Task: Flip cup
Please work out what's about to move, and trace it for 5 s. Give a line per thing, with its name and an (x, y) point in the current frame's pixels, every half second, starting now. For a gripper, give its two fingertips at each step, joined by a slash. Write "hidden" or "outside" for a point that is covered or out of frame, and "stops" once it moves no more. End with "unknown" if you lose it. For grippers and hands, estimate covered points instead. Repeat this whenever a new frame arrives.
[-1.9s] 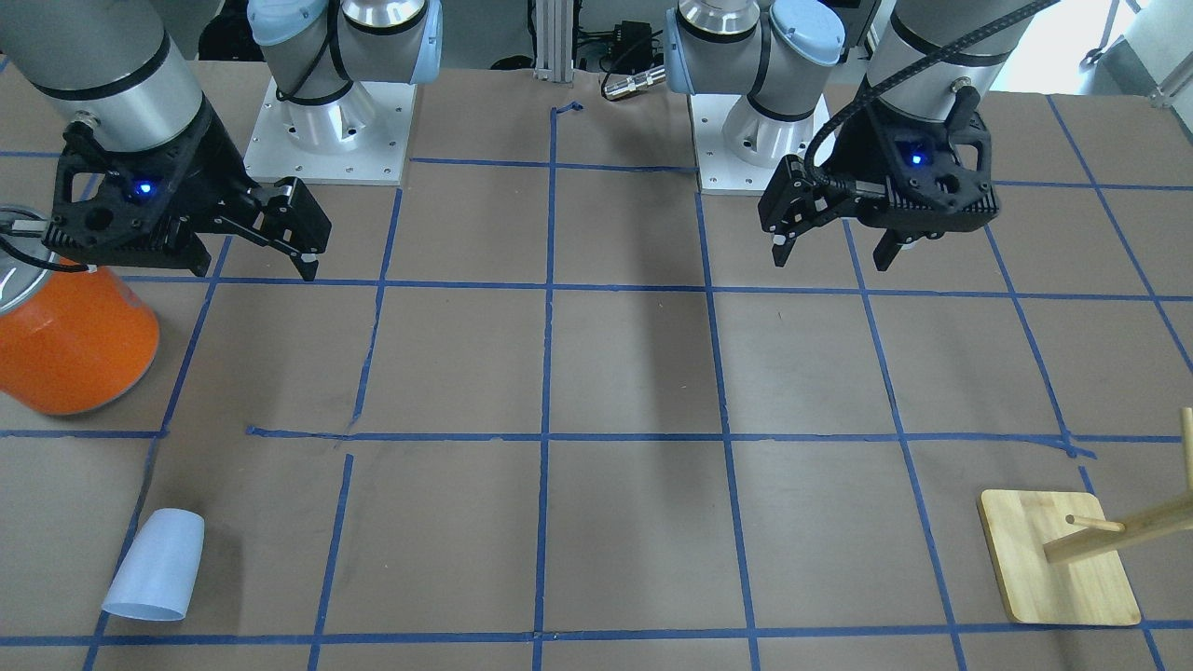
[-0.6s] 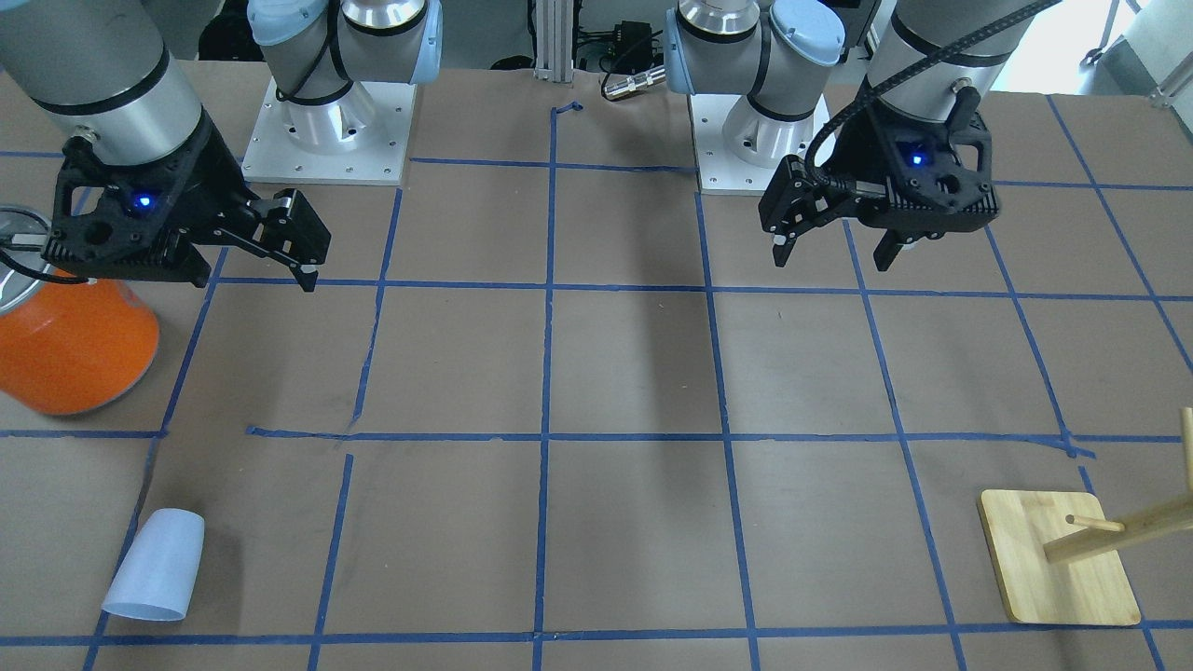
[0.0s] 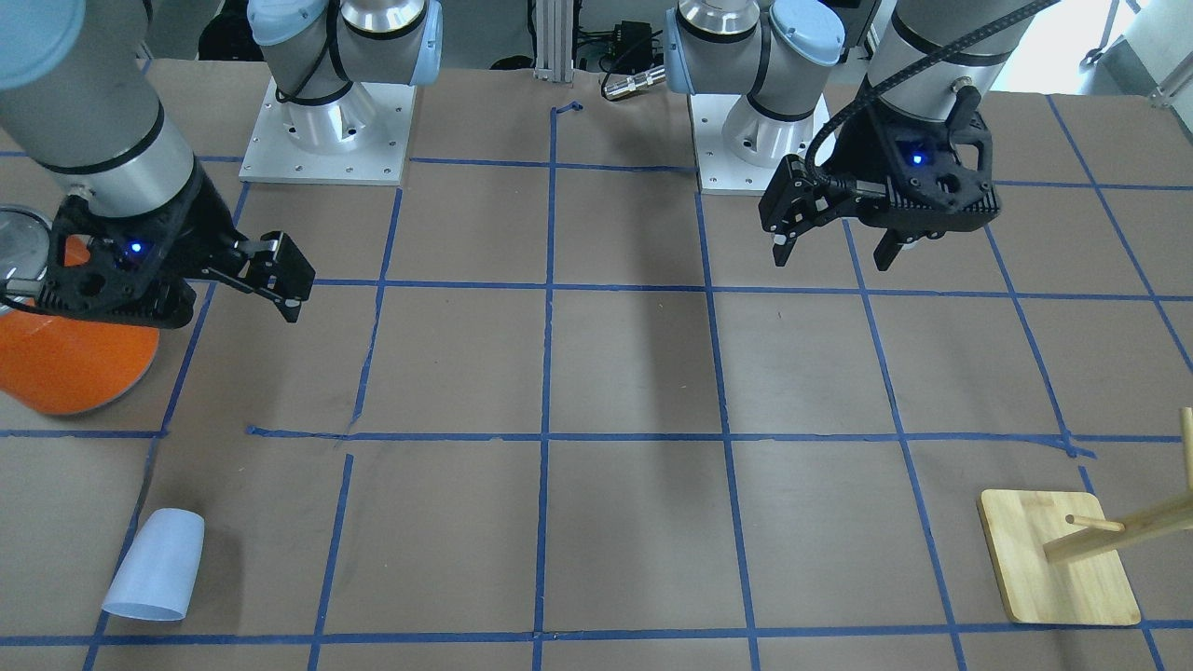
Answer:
light blue cup: (157, 565) (157, 565) (157, 565) (157, 565) (158, 565) (160, 566) (162, 567) (244, 560) (336, 553) (428, 545) (500, 529)
robot's right gripper: (293, 312)/(196, 303) (242, 414)/(148, 400) (215, 527)/(131, 509) (195, 569)/(115, 550) (194, 586)/(115, 566) (188, 598)/(112, 580) (201, 593)/(127, 577) (214, 593)/(152, 579) (293, 573)/(220, 570) (454, 521)/(385, 556) (564, 493)/(521, 539)

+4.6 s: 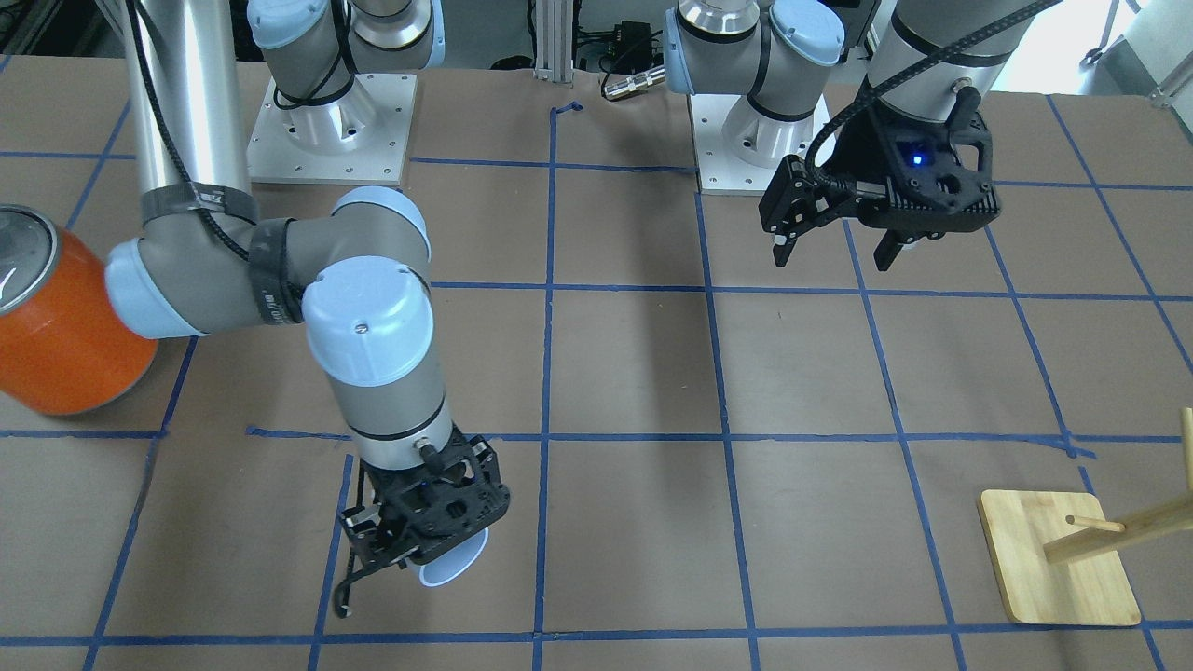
light blue cup: (442, 544) (511, 527) (579, 509) (606, 491) (620, 473) stops
robot's right gripper: (470, 517)/(404, 556) (578, 488)/(539, 534) (603, 488)/(595, 538) (636, 471)/(642, 520) (629, 453)/(636, 501) (625, 446)/(632, 498) (610, 405)/(614, 466) (523, 423)/(484, 487) (379, 406)/(289, 442) (322, 360)/(222, 372) (330, 339)/(233, 342)

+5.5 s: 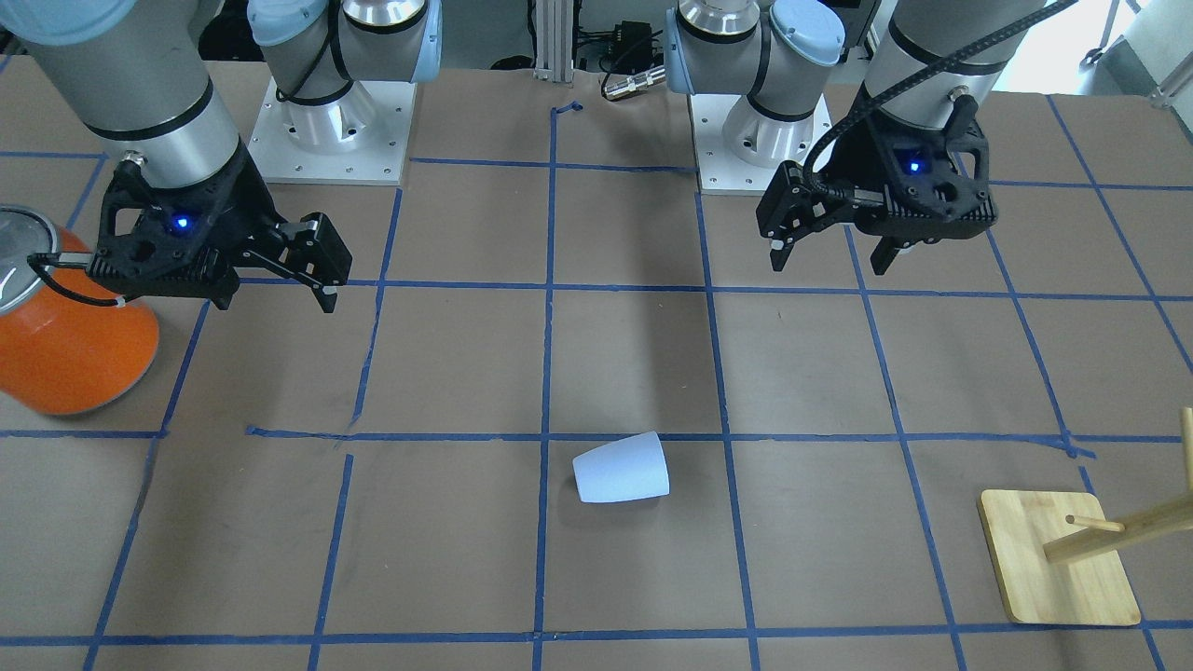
light blue cup: (623, 470) (623, 470) (623, 470) (623, 470) (623, 470) (623, 470) (625, 470) (631, 471) (678, 485) (766, 510) (852, 535)
robot's left gripper: (869, 270)/(777, 267) (822, 306)/(737, 298) (734, 379)/(664, 362) (708, 424)/(647, 406) (682, 450)/(634, 435) (658, 461)/(617, 449) (625, 463)/(601, 456) (611, 462)/(609, 461) (692, 492)/(689, 492) (823, 526)/(819, 526) (830, 525)/(822, 524)
robot's right gripper: (328, 304)/(232, 300) (324, 265)/(230, 258) (304, 264)/(207, 253) (306, 271)/(214, 259) (300, 255)/(209, 241) (299, 246)/(210, 229) (294, 242)/(207, 220) (292, 243)/(209, 214) (300, 243)/(217, 216) (323, 237)/(238, 221) (276, 245)/(184, 223)

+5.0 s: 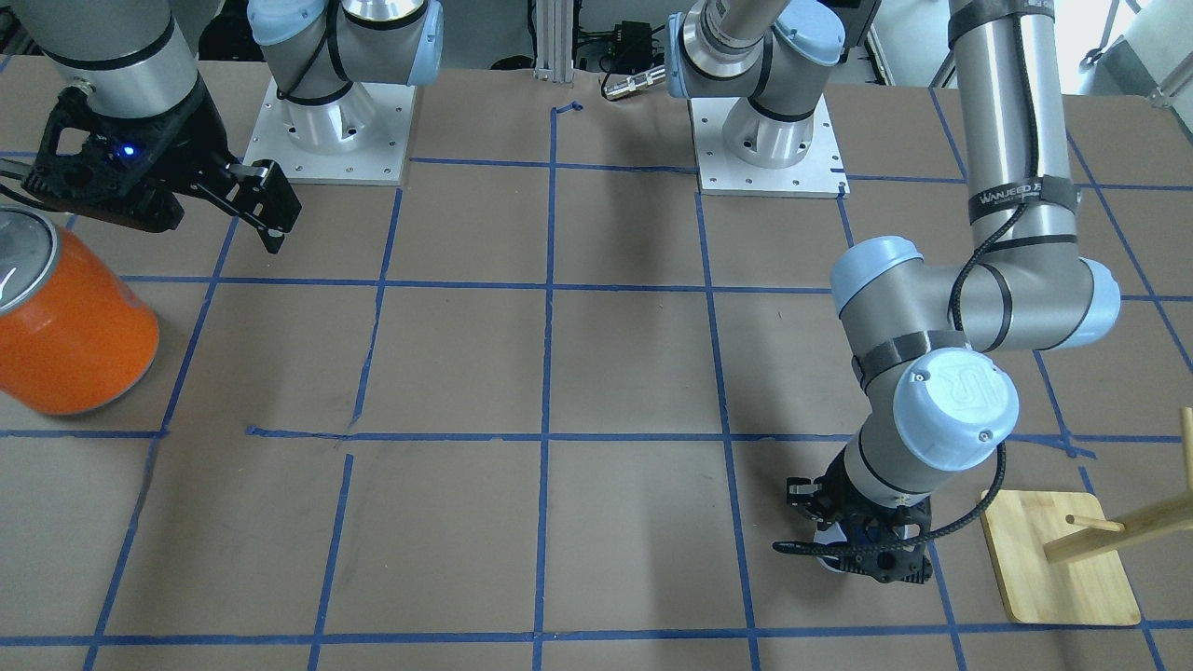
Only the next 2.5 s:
robot's left gripper: (830, 525)/(822, 524) (865, 522)/(814, 515) (877, 466)/(786, 451) (877, 309)/(780, 296) (855, 241)/(766, 237) (850, 246)/(759, 242)

